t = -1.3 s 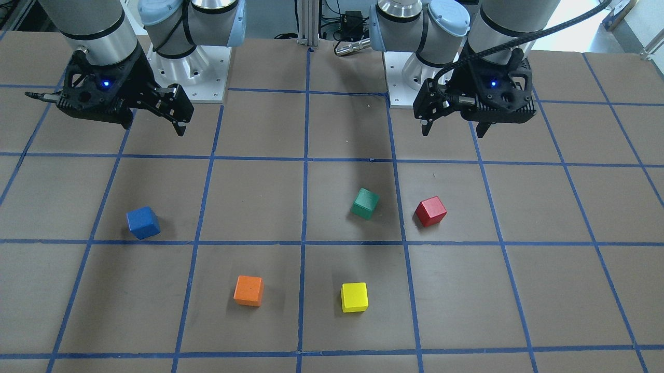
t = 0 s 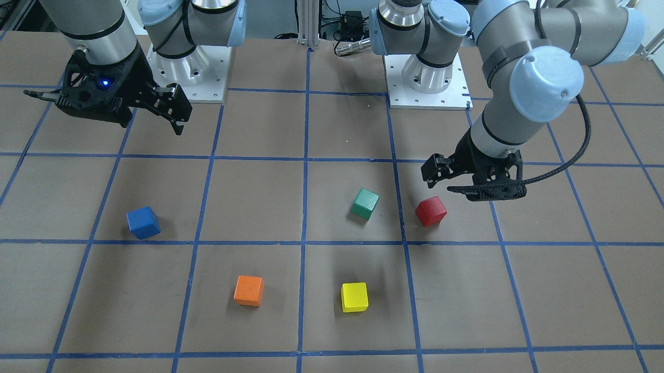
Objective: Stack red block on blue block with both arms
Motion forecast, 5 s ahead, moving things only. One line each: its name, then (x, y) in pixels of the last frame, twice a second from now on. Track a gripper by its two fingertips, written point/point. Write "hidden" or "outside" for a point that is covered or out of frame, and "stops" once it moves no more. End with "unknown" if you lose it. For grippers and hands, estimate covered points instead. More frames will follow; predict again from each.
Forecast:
red block: (431, 211) (431, 211) (431, 211) (431, 211) (406, 218) (353, 218) (300, 217) (299, 221) (299, 225) stops
robot's left gripper: (473, 181)/(431, 183) (459, 206)/(423, 209) (448, 210)/(416, 216) (438, 213)/(419, 216) (425, 217)/(404, 219) (348, 217)/(324, 216) (310, 219)/(288, 217) (312, 227)/(289, 224) (335, 231)/(294, 226) (414, 194)/(367, 187) (470, 138)/(420, 132)
robot's right gripper: (180, 132)/(130, 125) (176, 129)/(125, 121) (179, 129)/(130, 122) (179, 129)/(129, 123) (179, 132)/(129, 125) (181, 131)/(131, 125) (178, 134)/(129, 127) (178, 134)/(128, 127) (180, 136)/(132, 129) (196, 164)/(149, 159) (247, 194)/(203, 190)

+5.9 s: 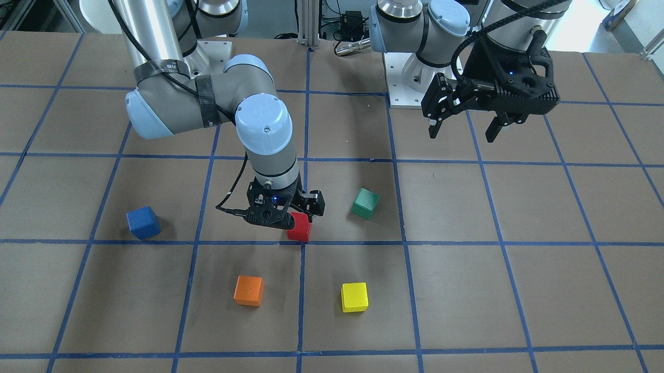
red block: (299, 227) (299, 227) (299, 227) (295, 225) (285, 221) (227, 204) (174, 190) (160, 198) (146, 206) (133, 214) (133, 214)
robot's right gripper: (310, 218)/(272, 212) (312, 223)/(275, 218) (316, 227)/(280, 222) (314, 230)/(288, 227) (297, 222)/(275, 220) (235, 200)/(210, 198) (185, 188)/(159, 189) (145, 192)/(120, 195) (146, 207)/(121, 213) (148, 213)/(124, 220) (147, 213)/(123, 220)

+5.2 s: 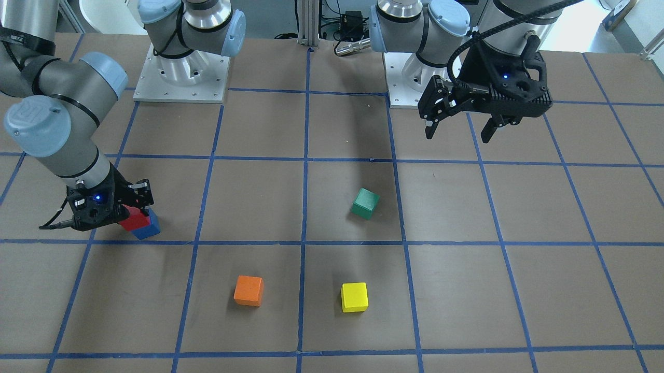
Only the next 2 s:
robot's right gripper: (147, 214)/(123, 221) (149, 214)/(119, 222) (146, 208)/(103, 217) (127, 168)/(79, 170) (147, 143)/(98, 138)

